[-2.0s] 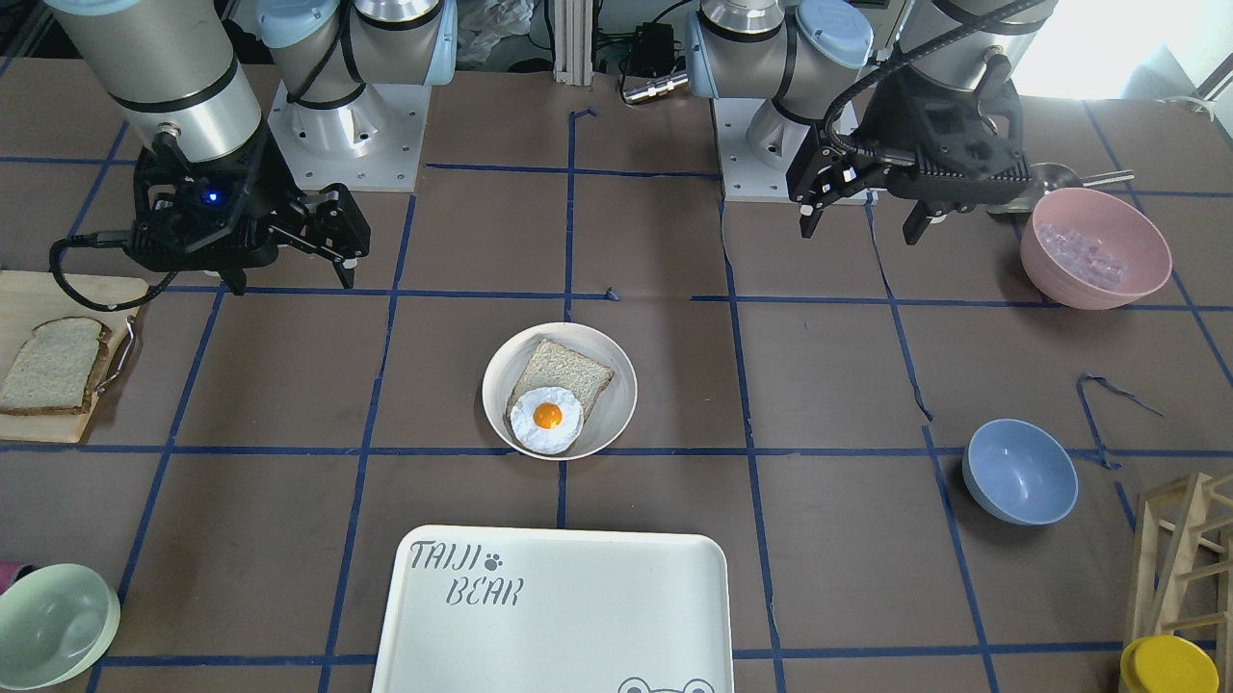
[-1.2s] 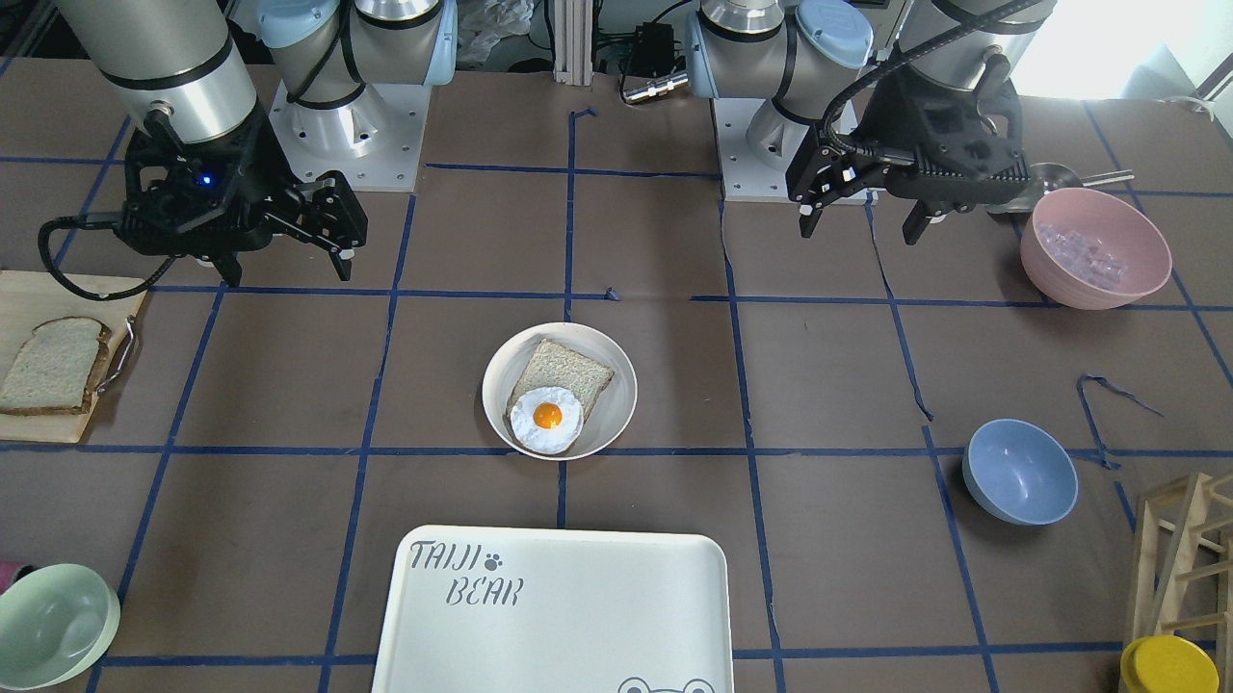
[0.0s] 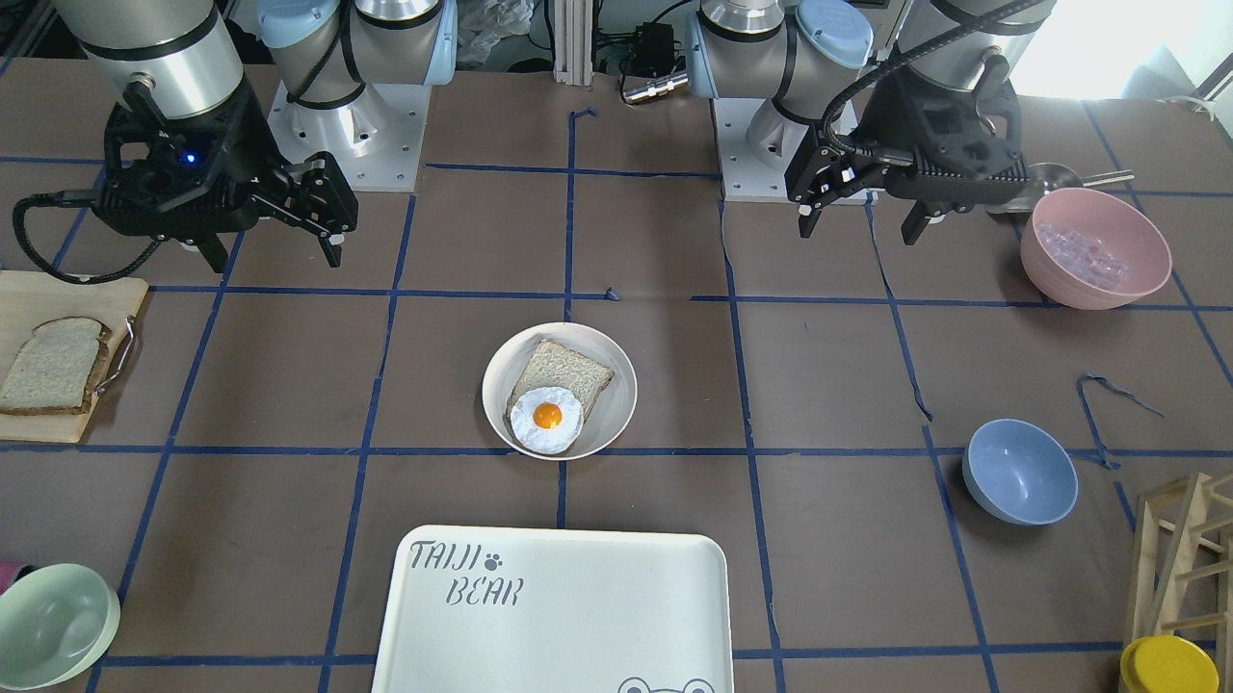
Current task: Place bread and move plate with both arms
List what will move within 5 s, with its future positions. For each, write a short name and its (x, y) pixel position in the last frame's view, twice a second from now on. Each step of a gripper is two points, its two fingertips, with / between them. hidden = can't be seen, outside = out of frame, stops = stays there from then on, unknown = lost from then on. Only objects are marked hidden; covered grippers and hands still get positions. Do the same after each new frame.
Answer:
robot's right gripper: (332, 251)/(223, 254) (329, 253)/(220, 255) (285, 265)/(176, 266) (111, 286)/(7, 291) outside outside (14, 363)/outside (24, 372)/outside (19, 361)/outside (14, 355)/outside (4, 358)/outside

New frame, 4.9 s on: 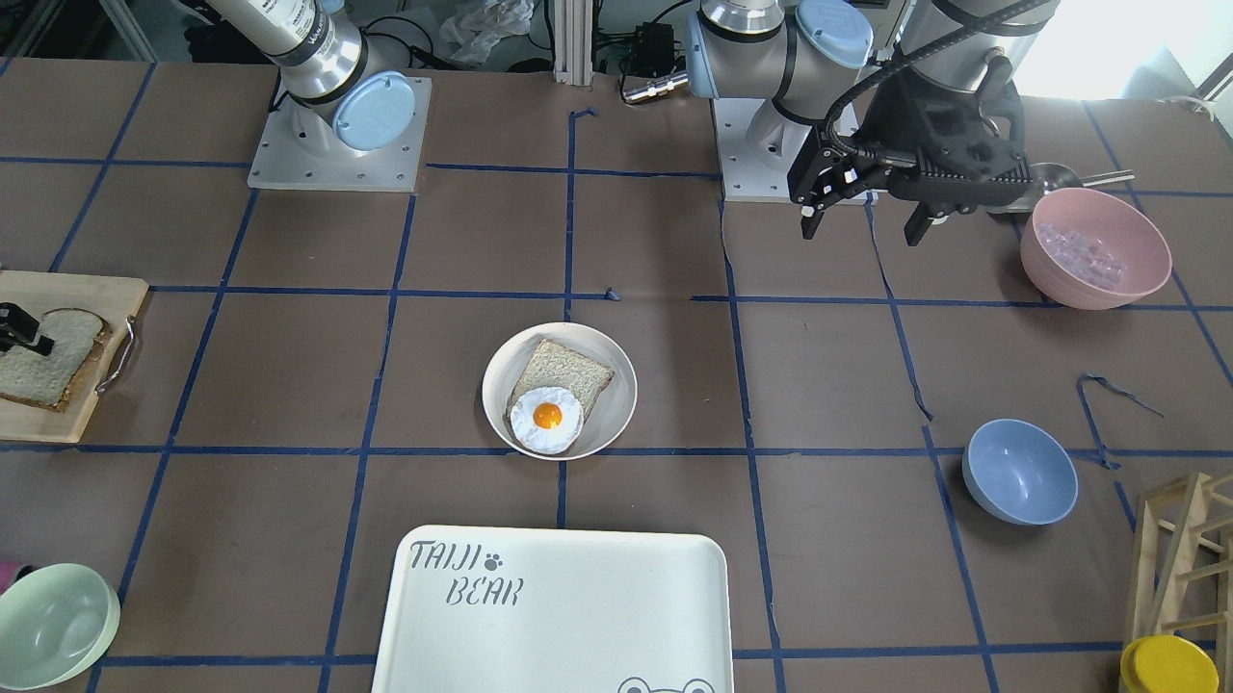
bread slice with brown crust: (46, 358) (44, 360) (40, 359) (63, 362) (291, 392) (430, 393) (538, 392) (557, 388) (572, 385) stops
robot's left gripper: (900, 241)/(809, 235) (900, 241)/(809, 235) (899, 242)/(808, 235) (899, 242)/(808, 236) (900, 242)/(808, 236) (900, 241)/(808, 235) (900, 242)/(809, 235) (900, 243)/(809, 237) (893, 250)/(804, 245) (876, 252)/(793, 259) (826, 267)/(756, 285)
robot's right gripper: (9, 357)/outside outside outside outside (232, 375)/(220, 379) (479, 368)/(469, 372) (537, 380)/(528, 383) (555, 369)/(546, 371) (553, 374)/(544, 376) (545, 384)/(516, 390) (521, 404)/(447, 416)

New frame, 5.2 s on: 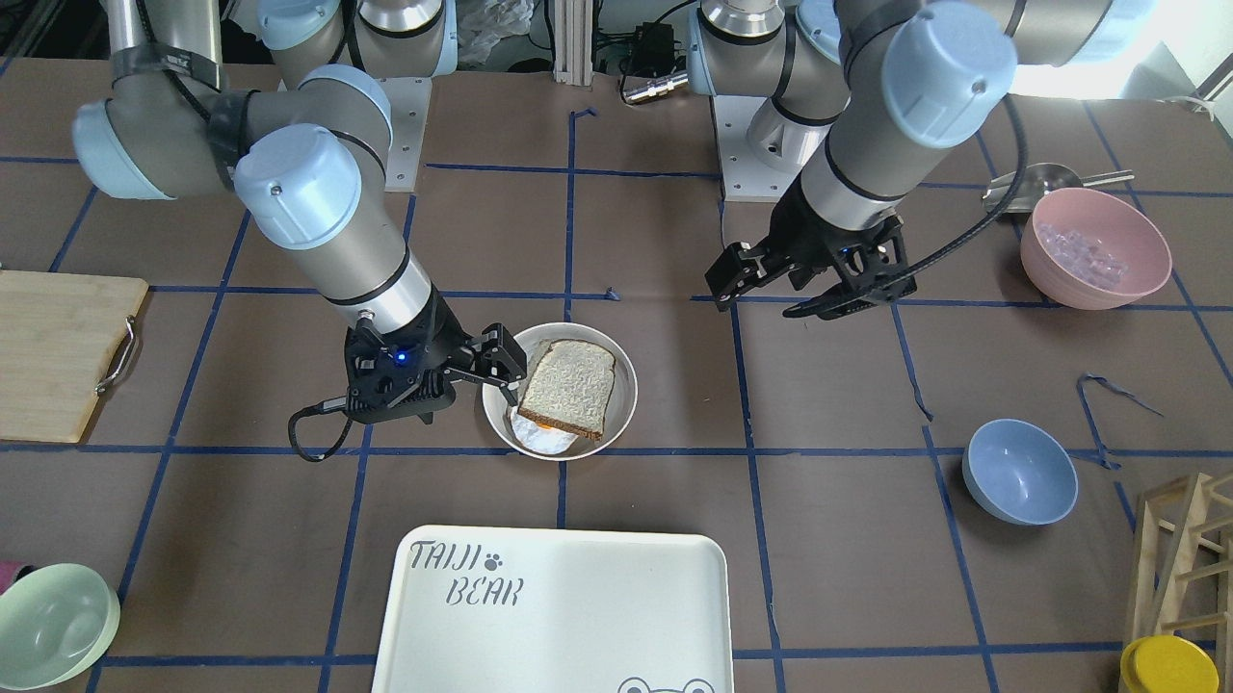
bread slice with brown crust: (566, 387) (566, 387) (566, 387) (565, 389) (565, 403) (567, 452) (568, 500) (574, 563) (579, 627) stops
round white plate: (559, 389) (559, 389) (559, 389) (556, 393) (552, 409) (549, 459) (545, 510) (552, 569) (558, 629) stops
pale bread slice: (559, 383) (559, 383) (559, 383) (555, 388) (550, 405) (546, 455) (542, 504) (550, 568) (558, 633) stops
fried egg: (547, 418) (547, 418) (547, 418) (546, 423) (545, 443) (544, 498) (543, 554) hidden hidden hidden hidden
robot's left gripper: (784, 291)/(718, 309) (700, 352)/(642, 364) (667, 388)/(614, 397) (652, 397)/(613, 404) (611, 394)/(609, 394) (604, 394)/(602, 394) (621, 478)/(618, 478) (631, 594)/(629, 595) (635, 627)/(625, 632) (670, 573)/(625, 593) (728, 393)/(665, 411)
robot's right gripper: (506, 402)/(426, 419) (433, 363)/(332, 381) (395, 268)/(282, 282) (377, 249)/(262, 259) (318, 225)/(202, 228) (307, 211)/(189, 209) (319, 212)/(203, 209) (320, 225)/(203, 222) (320, 229)/(204, 227) (325, 233)/(209, 231) (332, 235)/(217, 234)

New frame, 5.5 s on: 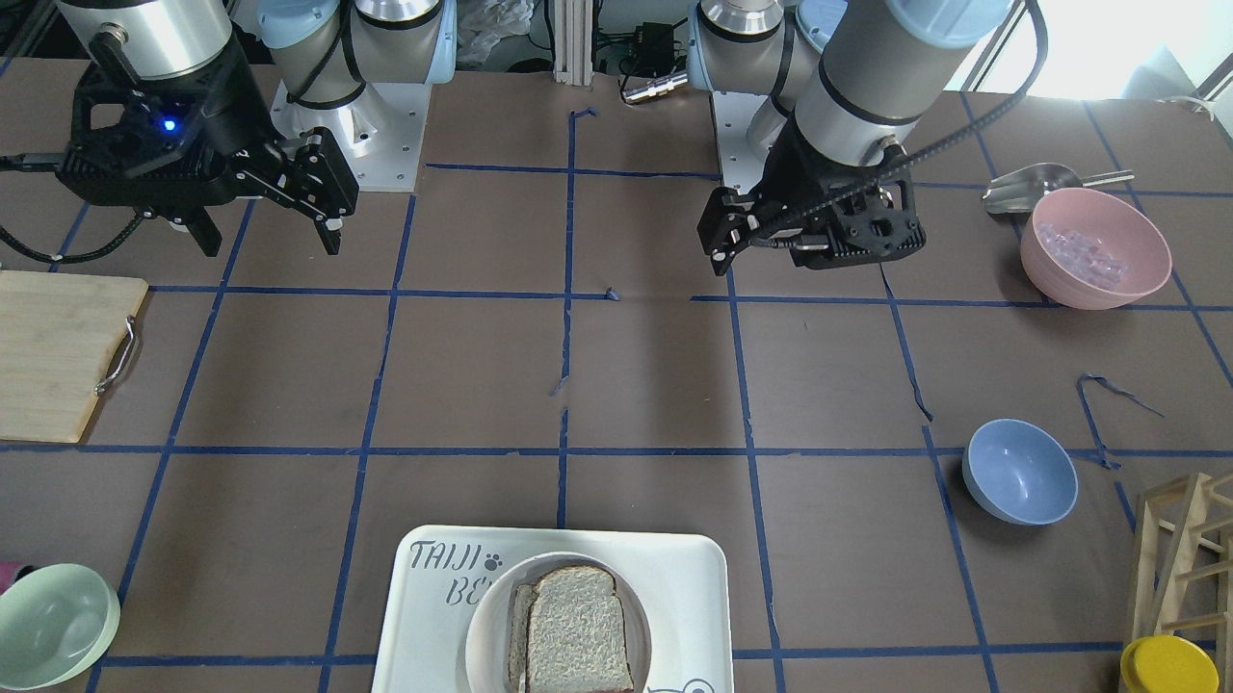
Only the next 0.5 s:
robot's left gripper: (792, 261)/(722, 268) (843, 240)/(757, 243)

